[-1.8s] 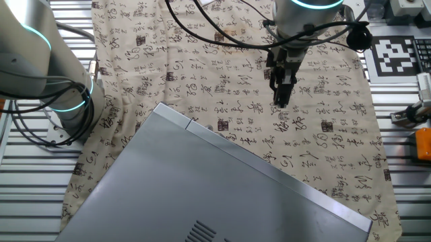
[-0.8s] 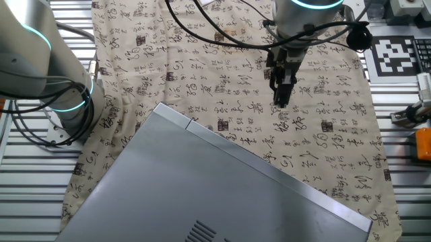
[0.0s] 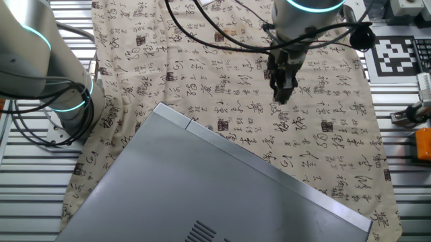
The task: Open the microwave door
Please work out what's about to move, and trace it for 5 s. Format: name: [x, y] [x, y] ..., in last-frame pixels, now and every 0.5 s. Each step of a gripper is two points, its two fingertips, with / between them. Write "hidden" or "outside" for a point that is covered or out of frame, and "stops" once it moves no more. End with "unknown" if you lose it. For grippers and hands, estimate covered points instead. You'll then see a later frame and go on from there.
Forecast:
gripper: [272, 71]/[278, 101] [272, 82]/[276, 92] [274, 86]/[274, 86] [274, 90]/[274, 90] [267, 102]/[267, 102] [257, 108]/[257, 108] [249, 111]/[249, 111] stops

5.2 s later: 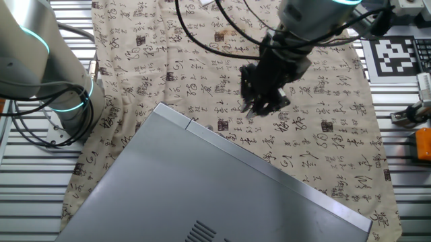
gripper: [246, 114]/[246, 114] [225, 117]/[231, 123] [217, 120]/[223, 126] [213, 124]/[219, 130] [212, 125]/[218, 131] [209, 126]/[215, 132] [210, 127]/[213, 131] stops

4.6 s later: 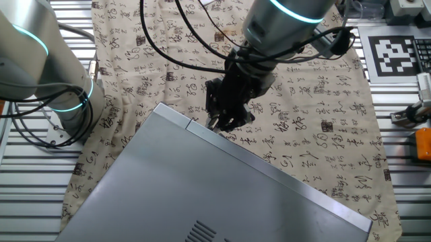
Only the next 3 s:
silver microwave door: [278, 175] [280, 174] [282, 174] [285, 172] stops
gripper: [212, 127]/[215, 130] [214, 126]/[217, 130] [222, 119]/[224, 123] [241, 110]/[243, 114] [245, 109]/[249, 118] [258, 90]/[270, 113] [263, 79]/[279, 104]

